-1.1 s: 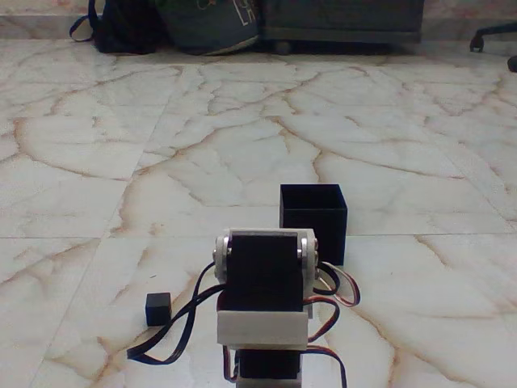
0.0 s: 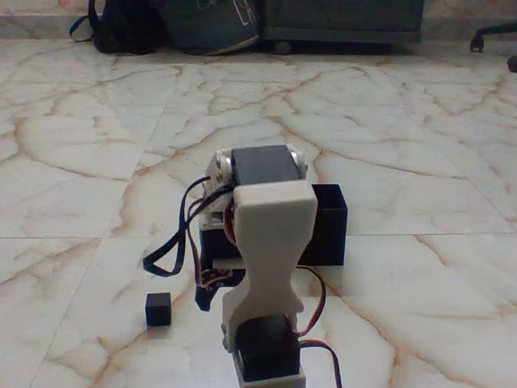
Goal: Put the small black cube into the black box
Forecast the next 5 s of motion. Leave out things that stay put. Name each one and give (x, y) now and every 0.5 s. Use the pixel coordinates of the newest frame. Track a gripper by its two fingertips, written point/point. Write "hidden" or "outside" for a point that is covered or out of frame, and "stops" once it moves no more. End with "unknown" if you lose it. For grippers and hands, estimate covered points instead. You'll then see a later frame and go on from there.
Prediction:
gripper: (234, 335)/(235, 329) (171, 328)/(173, 320) (170, 343)/(173, 336) (176, 316)/(178, 313) (245, 217)/(245, 213) (311, 189)/(311, 186) (308, 182)/(308, 176) (272, 187)/(273, 180) (277, 275)/(279, 267) outside/(283, 382) outside

